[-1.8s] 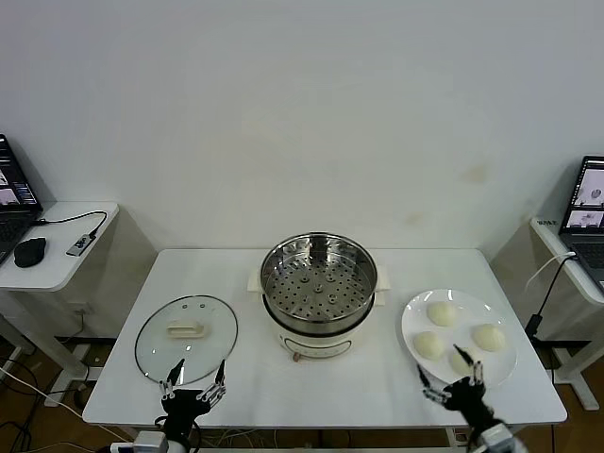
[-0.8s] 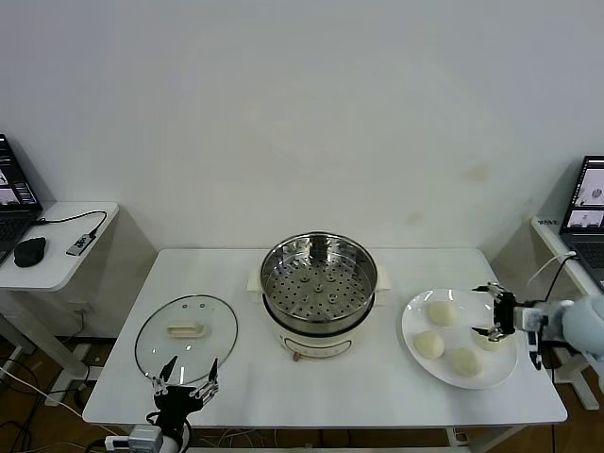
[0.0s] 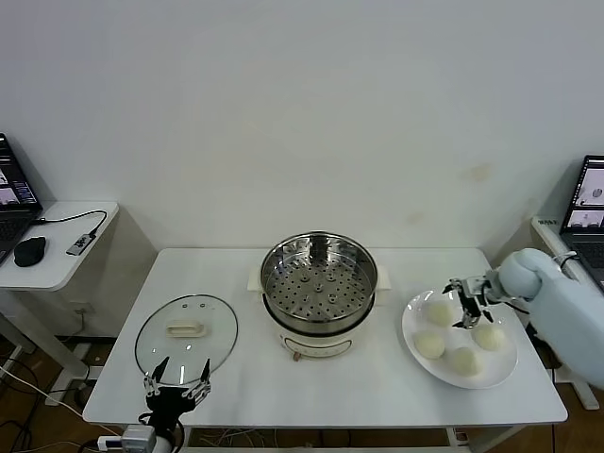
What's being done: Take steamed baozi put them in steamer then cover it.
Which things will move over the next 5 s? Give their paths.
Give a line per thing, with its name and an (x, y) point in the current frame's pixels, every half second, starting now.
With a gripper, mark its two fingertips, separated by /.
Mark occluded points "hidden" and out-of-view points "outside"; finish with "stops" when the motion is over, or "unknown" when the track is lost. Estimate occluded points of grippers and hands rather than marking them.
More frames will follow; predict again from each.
white steamed baozi: (442, 313) (439, 313) (438, 310) (428, 283) (417, 253) (379, 237) (329, 244) (313, 255) (314, 260) stops
robot's left gripper: (169, 359)/(210, 362) (167, 358)/(208, 360) (166, 357)/(207, 360) (168, 357)/(208, 360) (170, 354)/(211, 357) (165, 354)/(205, 355) (158, 352)/(199, 353) (155, 351)/(196, 351) stops
robot's right gripper: (445, 298)/(453, 329) (441, 302)/(450, 329) (442, 303)/(448, 324) (450, 295)/(457, 316) (433, 246)/(440, 270) (362, 225)/(372, 249) (314, 241)/(331, 260) (305, 254)/(326, 267) (306, 255)/(332, 267) (312, 239)/(340, 258) (380, 233)/(400, 264)

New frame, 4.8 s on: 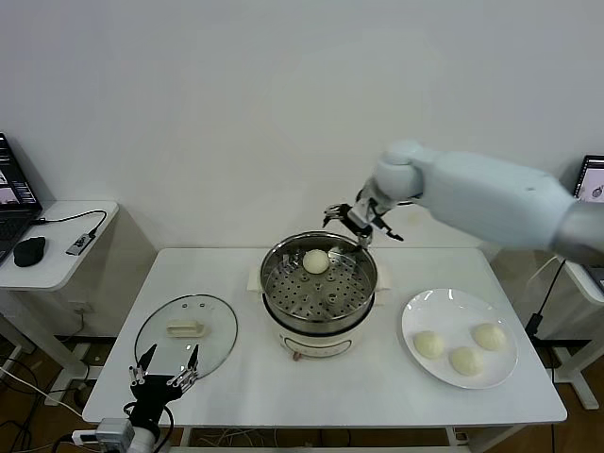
white steamed baozi: (428, 344) (428, 344) (428, 344) (428, 344) (428, 344) (428, 344) (432, 338) (439, 316) (415, 266) (356, 251) (325, 265)
robot's left gripper: (156, 347)/(198, 348) (156, 346)/(198, 348) (156, 347)/(199, 349) (154, 348)/(197, 349) (152, 349)/(194, 350) (152, 350)/(194, 350) (152, 349)/(194, 350) (153, 346)/(195, 347) (154, 341)/(196, 342) (149, 340)/(191, 340) (145, 340)/(187, 340)
robot's right gripper: (340, 229)/(364, 256) (421, 249)/(437, 283) (451, 299)/(463, 334) (448, 319)/(459, 354) (430, 324)/(441, 357) (423, 331)/(433, 360) (428, 332)/(437, 356) (440, 303)/(449, 328) (410, 246)/(418, 272) (341, 243)/(350, 269) (301, 262)/(309, 285)

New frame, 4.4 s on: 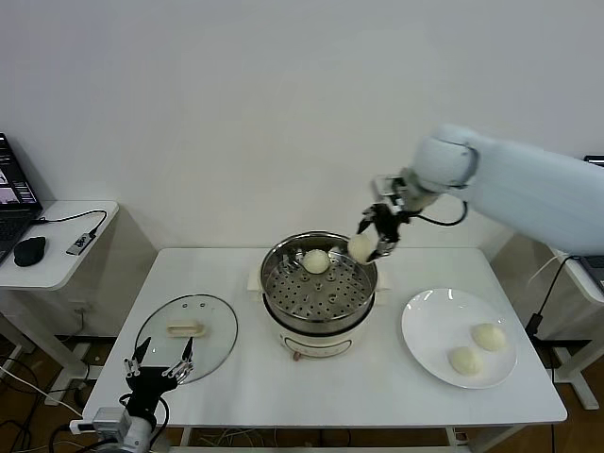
white steamed baozi: (362, 248) (331, 262) (300, 276) (288, 282) stops
white steamed baozi: (465, 360) (465, 360) (465, 360) (465, 360) (465, 360) (465, 360) (465, 360) (466, 360) (467, 360) (467, 359) (469, 348)
robot's right gripper: (354, 239)/(363, 265) (305, 259)/(314, 283) (289, 270)/(296, 293) (296, 260)/(307, 290) (353, 235)/(369, 266) (427, 264)/(443, 299) (469, 314)/(484, 350) (474, 339)/(489, 375) (470, 345)/(482, 379) (465, 349)/(475, 377) (467, 346)/(475, 369)

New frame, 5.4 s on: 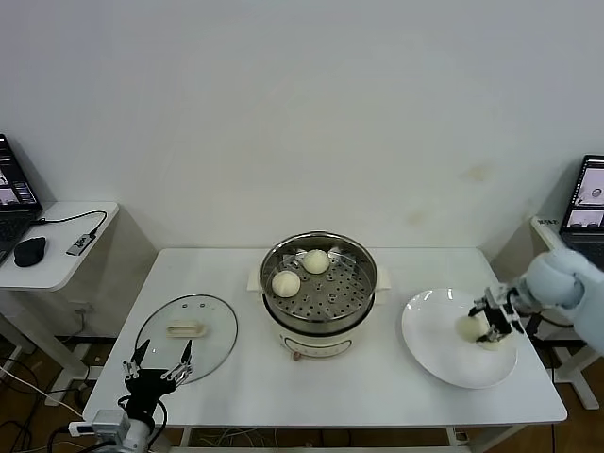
white steamed baozi: (471, 327) (416, 276) (359, 258) (317, 285) (312, 299) (315, 305) stops
robot's right gripper: (472, 317)/(479, 340) (431, 246)/(438, 269) (347, 250)/(359, 272) (306, 284)/(325, 300) (307, 295)/(329, 306) (304, 298)/(334, 311) (319, 263)/(349, 284) (388, 235)/(404, 267) (461, 267)/(469, 302) (490, 304)/(497, 338) (496, 322)/(503, 355)

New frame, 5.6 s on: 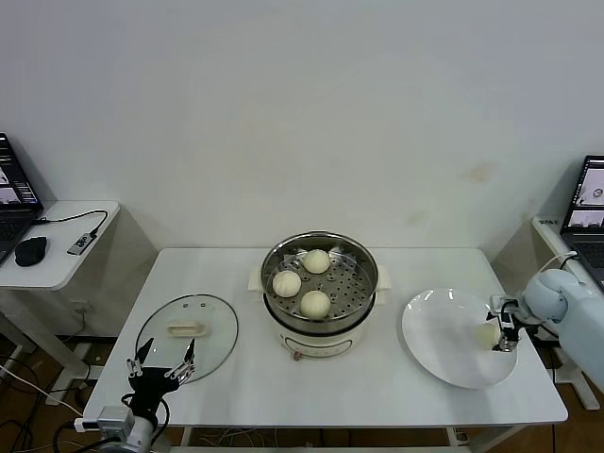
white steamed baozi: (489, 337) (489, 332) (484, 303) (433, 285) (383, 268) (351, 262) (348, 273) (346, 281) stops
robot's right gripper: (492, 323)/(496, 352) (493, 325)/(496, 347) (488, 296)/(491, 319) (441, 244)/(443, 267) (377, 238)/(378, 262) (357, 258)/(356, 280) (354, 270)/(353, 292) (356, 257)/(354, 290) (362, 244)/(359, 279) (375, 234)/(360, 268) (413, 231)/(381, 256)

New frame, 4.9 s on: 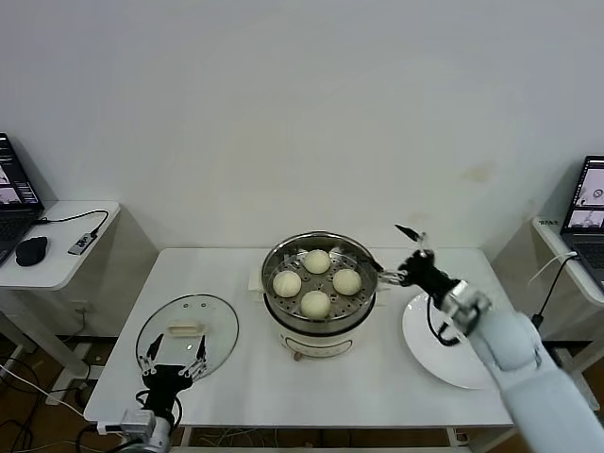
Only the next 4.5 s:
glass lid with cream handle: (186, 339) (186, 339) (186, 339) (186, 339) (186, 339) (186, 338) (187, 338) (180, 336) (160, 321) (185, 298)
robot's left gripper: (164, 337)/(206, 339) (150, 328)/(186, 344) (174, 328)/(187, 352) (177, 314)/(184, 337) (180, 306)/(185, 328) (180, 298)/(186, 321) (183, 303)/(186, 317) (183, 311)/(184, 313) (158, 293)/(159, 295) (160, 262)/(161, 265)
robot's right gripper: (398, 228)/(369, 255) (498, 273)/(456, 282) (593, 331)/(540, 325) outside/(561, 348) outside/(563, 356) outside/(557, 361) (602, 372)/(550, 363) (581, 367)/(529, 362) (547, 358)/(500, 358) (522, 352)/(477, 355)

